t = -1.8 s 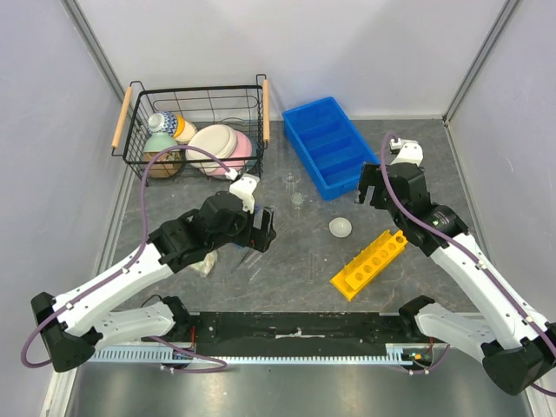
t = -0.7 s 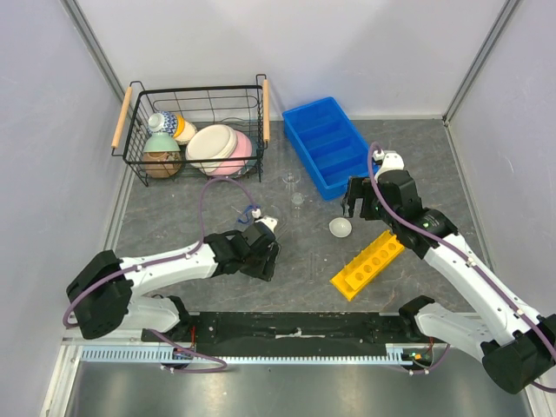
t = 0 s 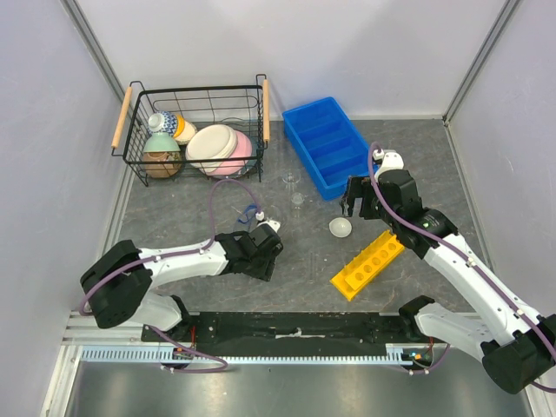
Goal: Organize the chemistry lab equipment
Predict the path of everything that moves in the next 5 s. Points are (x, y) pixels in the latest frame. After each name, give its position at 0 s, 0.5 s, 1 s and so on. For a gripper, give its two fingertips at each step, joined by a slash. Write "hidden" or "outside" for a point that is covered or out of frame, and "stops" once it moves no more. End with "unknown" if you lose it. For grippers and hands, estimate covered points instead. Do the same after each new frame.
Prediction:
clear glass test tube: hidden hidden hidden hidden (310, 254) (324, 250) (331, 257) (331, 256) (331, 254) (331, 254) (337, 245)
robot's left gripper: (255, 269)/(269, 274) (261, 267)/(270, 270) (266, 271)/(268, 272) (274, 266)/(276, 267) (302, 261)/(304, 263) (316, 255)/(317, 257) (321, 268)/(321, 269) (322, 268)/(321, 270) (322, 264)/(321, 266) (322, 263)/(322, 265) (320, 258)/(319, 274)
robot's right gripper: (342, 201)/(371, 199) (342, 202)/(371, 201) (342, 203)/(371, 201) (342, 208)/(371, 206) (330, 223)/(352, 215) (336, 240)/(351, 228) (339, 249)/(349, 235) (341, 244)/(346, 236) (341, 240)/(343, 235) (341, 239)/(342, 237) (342, 233)/(343, 231)

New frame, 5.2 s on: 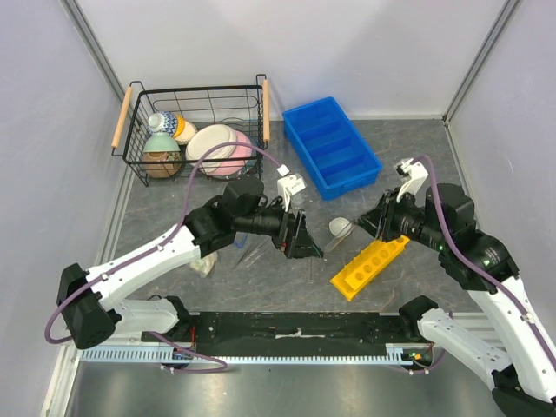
clear glass test tube: (343, 235) (403, 219) (411, 226) (405, 232) (400, 235) hidden hidden hidden (396, 230) stops
robot's left gripper: (310, 239)/(322, 253) (279, 244)/(298, 257) (269, 251)/(288, 264) (268, 252)/(287, 265) (268, 252)/(287, 265) (268, 252)/(287, 265) (268, 252)/(287, 265) (268, 252)/(287, 265) (263, 247)/(284, 259) (255, 249)/(278, 255) (260, 250)/(278, 256)
robot's right gripper: (355, 218)/(358, 217) (413, 203)/(418, 205) (420, 215)/(425, 216) (415, 217)/(419, 219) (408, 224)/(412, 226) (405, 228)/(409, 230) (405, 228)/(409, 230) (401, 226)/(411, 231) (398, 213)/(417, 221) (401, 196)/(423, 202) (400, 203)/(423, 208)

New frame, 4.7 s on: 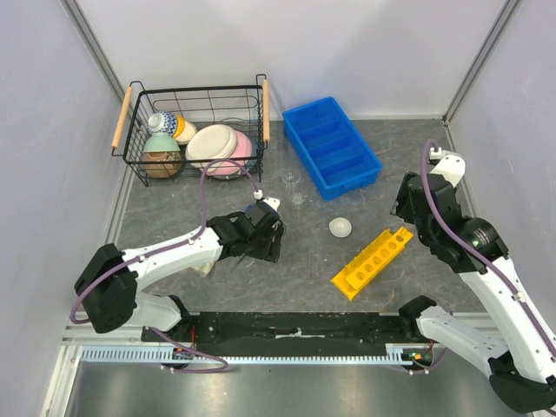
clear glass test tube: (261, 249) (263, 252) (268, 255) (273, 258) (277, 260) hidden (319, 272) (324, 276) (328, 276) (332, 276) (335, 275)
robot's left gripper: (257, 249)/(277, 255) (259, 252)/(277, 257) (259, 255)/(276, 260) (266, 259)/(273, 261) (277, 267)/(281, 268) (279, 270)/(283, 272) (304, 270)/(306, 273) (318, 283)/(319, 286) (325, 284)/(325, 288) stops
robot's right gripper: (400, 198)/(423, 203) (399, 206)/(422, 211) (397, 208)/(419, 212) (396, 210)/(418, 215) (397, 213)/(419, 218) (389, 215)/(410, 219) (352, 231)/(368, 225) (350, 252)/(358, 239) (351, 253)/(355, 243) (353, 255)/(356, 245) (355, 255)/(357, 249)

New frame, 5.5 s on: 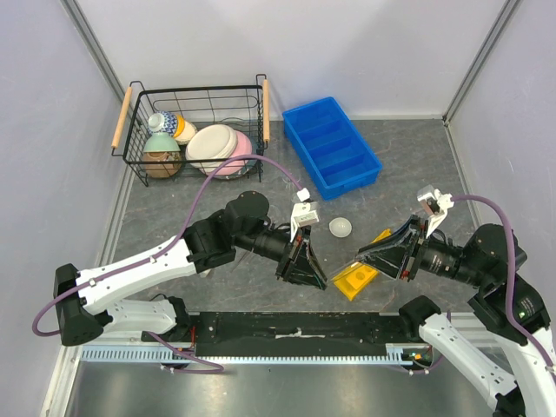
clear glass test tube: (337, 275) (358, 245) (394, 227) (405, 229) (404, 232) (402, 234) (399, 236) stops
robot's left gripper: (327, 281)/(327, 285) (317, 254)/(327, 275) (285, 253)/(304, 271) stops
robot's right gripper: (356, 253)/(358, 250) (364, 230)/(368, 228) (401, 205)/(407, 206) (413, 209)/(419, 210) (413, 215)/(420, 215) (407, 220)/(413, 220) (401, 223)/(407, 224) (398, 225)/(404, 226) (398, 225)/(404, 227) (397, 226)/(403, 227) (392, 225)/(407, 228)

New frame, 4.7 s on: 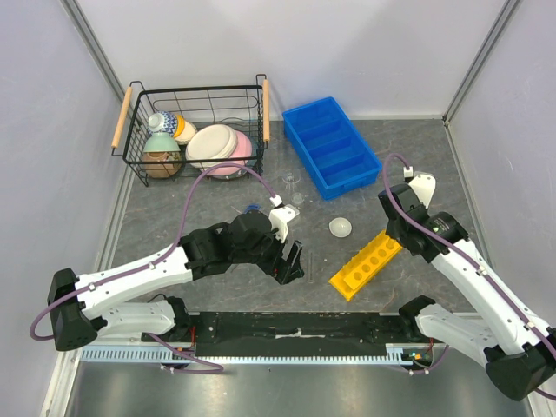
clear glass test tube: hidden hidden hidden hidden (273, 243) (274, 244) (276, 246) (282, 249) (299, 256) (320, 267) (332, 270)
robot's left gripper: (283, 255)/(302, 272) (276, 250)/(298, 266) (264, 248)/(287, 262) (259, 242)/(282, 252) (266, 245)/(287, 255) (270, 246)/(287, 254) (275, 246)/(283, 249) (283, 252)/(285, 253) (299, 256)/(301, 258) (318, 271)/(318, 273) (325, 277)/(325, 279)
robot's right gripper: (396, 226)/(403, 227) (392, 219)/(410, 223) (403, 196)/(421, 200) (403, 197)/(422, 200) (406, 198)/(424, 201) (404, 200)/(422, 202) (403, 200)/(420, 203) (401, 203)/(417, 205) (384, 217)/(399, 217) (359, 241)/(371, 237) (351, 243)/(360, 238)

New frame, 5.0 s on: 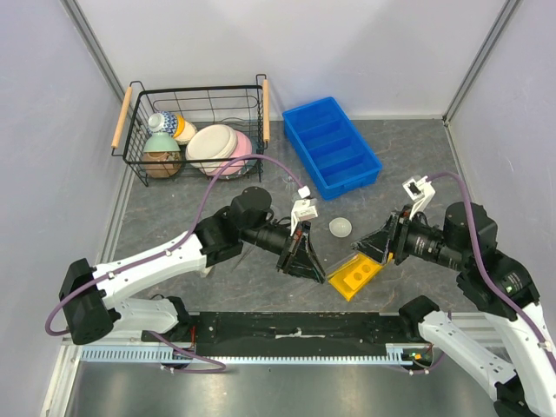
clear glass test tube: (332, 270) (334, 269) (334, 268) (338, 262) (344, 254) (383, 231) (397, 236) (395, 239) (393, 241) stops
robot's left gripper: (325, 277)/(325, 279) (328, 273)/(327, 276) (330, 272)/(329, 275) (329, 266)/(329, 269) (319, 242)/(330, 257) (281, 235)/(302, 249) (271, 243)/(293, 257) stops
robot's right gripper: (351, 243)/(361, 238) (351, 249)/(359, 244) (350, 248)/(354, 245) (350, 245)/(353, 244) (355, 237)/(358, 235) (395, 212)/(401, 212) (406, 217)/(413, 217) (404, 223)/(410, 224) (399, 220)/(405, 221) (396, 224)/(401, 224) (393, 230)/(399, 230)

